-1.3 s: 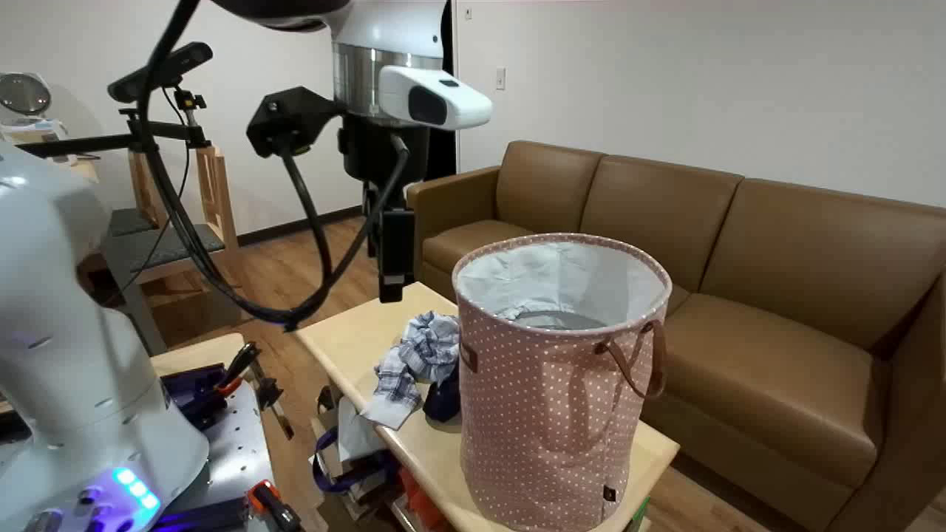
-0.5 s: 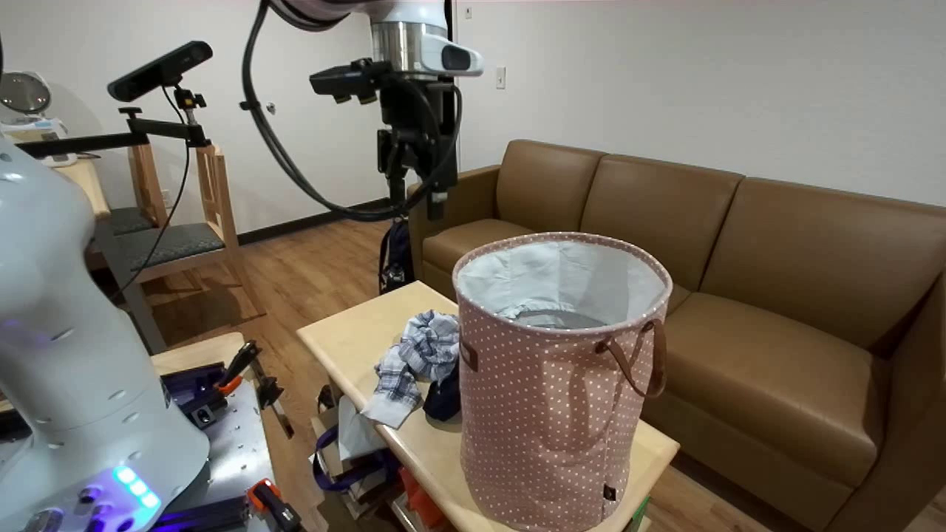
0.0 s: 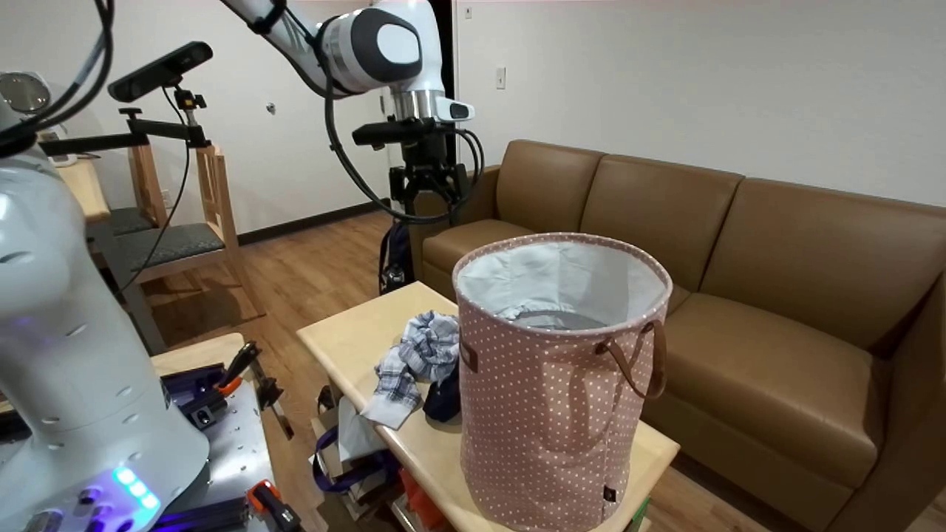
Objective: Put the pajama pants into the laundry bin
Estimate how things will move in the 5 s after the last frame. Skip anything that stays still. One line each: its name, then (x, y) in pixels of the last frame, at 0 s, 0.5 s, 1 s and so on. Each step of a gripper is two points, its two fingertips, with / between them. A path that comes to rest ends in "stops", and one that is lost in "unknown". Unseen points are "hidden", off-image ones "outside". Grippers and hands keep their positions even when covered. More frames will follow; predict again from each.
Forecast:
gripper: (453, 226)/(414, 225) (456, 225)/(418, 225) (437, 283)/(401, 280) (440, 294)/(404, 291) (424, 310)/(394, 303) (429, 328)/(400, 324) (435, 326)/(407, 322) (446, 351)/(418, 348) (453, 358)/(427, 356) (446, 361)/(433, 360) (437, 358)/(434, 358)

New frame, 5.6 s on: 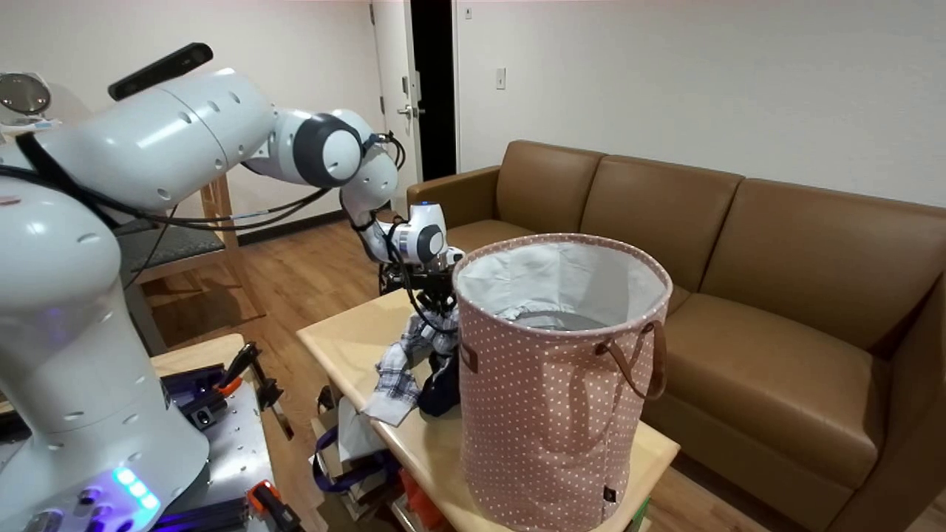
plaid pajama pants: (423, 350) (426, 338) (433, 324) (451, 291) (455, 283) (482, 232) (489, 222) (494, 215) (514, 212) (526, 202) (547, 197)
gripper: (445, 322)/(441, 322) (443, 302)/(440, 302) (453, 277)/(450, 277) (457, 236)/(454, 236) (460, 231)/(457, 231) (484, 161)/(482, 161) (486, 158)/(484, 158) (497, 144)/(495, 143) (513, 156)/(511, 154) (528, 144)/(526, 142) (562, 142)/(561, 140)

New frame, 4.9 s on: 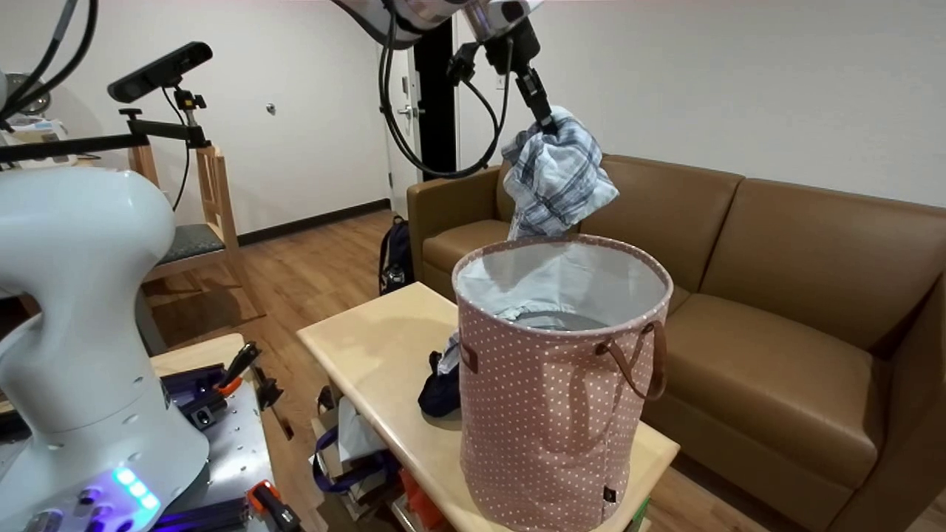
plaid pajama pants: (550, 194) (538, 207) (527, 220) (519, 239) (522, 265) (525, 275) (534, 277) (550, 280) (550, 283) (547, 290) (545, 297)
gripper: (553, 135)/(553, 133) (592, 137)/(593, 134) (570, 108)/(573, 104) (509, 195)/(512, 192) (505, 261)/(509, 258) (506, 267)/(510, 263) (515, 254)/(517, 252) (546, 266)/(547, 263) (548, 274)/(547, 272) (547, 301)/(546, 299) (542, 370)/(540, 367)

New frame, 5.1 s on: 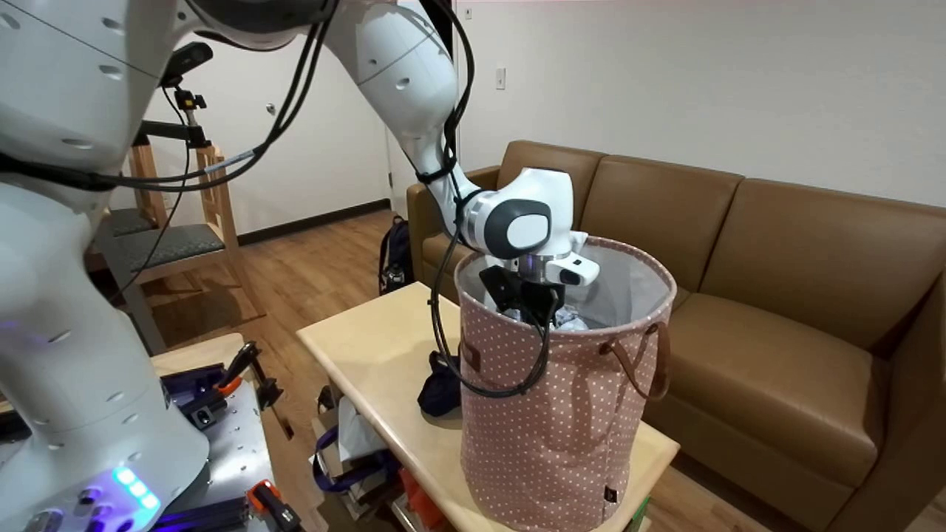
gripper: (542, 368)/(540, 365) (553, 352)/(544, 338) (559, 245)/(536, 233) (534, 219)/(509, 213) (495, 209)/(466, 215) (501, 210)/(472, 225) (493, 211)/(465, 230) (495, 210)/(468, 231) (500, 189)/(476, 218) (505, 197)/(480, 228) (506, 213)/(482, 245)

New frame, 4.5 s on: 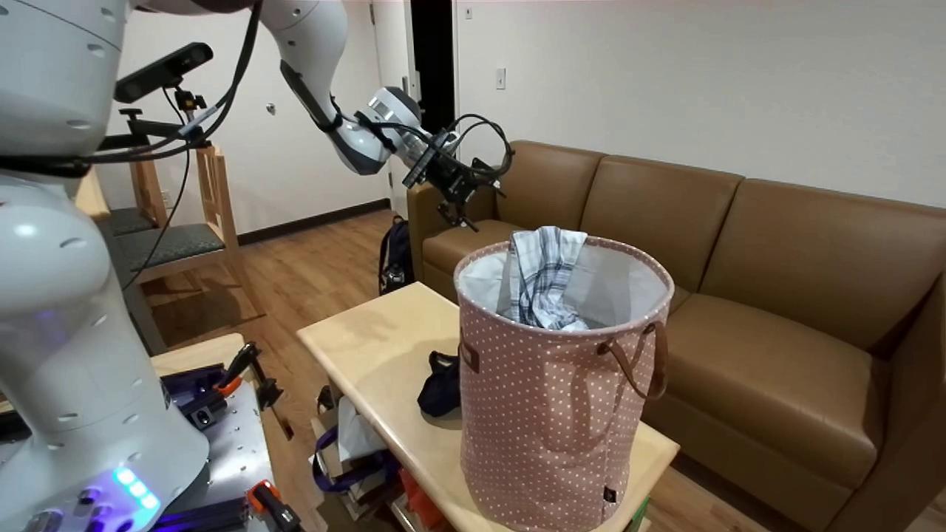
gripper: (505, 197)/(480, 228) (506, 214)/(483, 245) (517, 207)/(496, 241) (519, 219)/(499, 253) (526, 217)/(507, 251) (535, 208)/(518, 242) (536, 222)/(526, 239) (524, 237)/(524, 237) (545, 198)/(545, 199) (580, 171)/(580, 172) (537, 312)/(536, 312)

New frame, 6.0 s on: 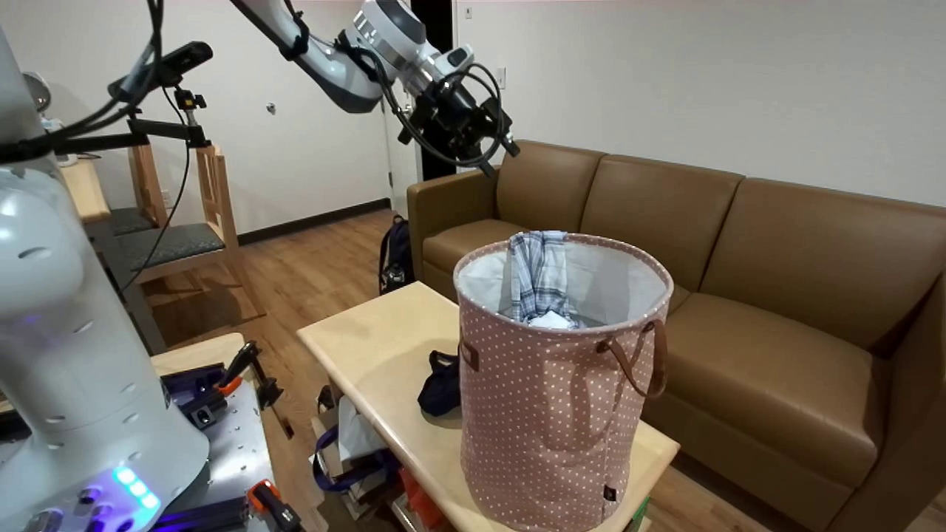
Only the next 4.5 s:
gripper: (516, 154)/(494, 173) (496, 154)/(471, 178) (484, 191)/(458, 216) (480, 208)/(453, 232) (492, 201)/(467, 230) (499, 202)/(476, 232) (512, 198)/(495, 232) (517, 220)/(499, 253) (532, 220)/(517, 254) (535, 224)/(528, 243)

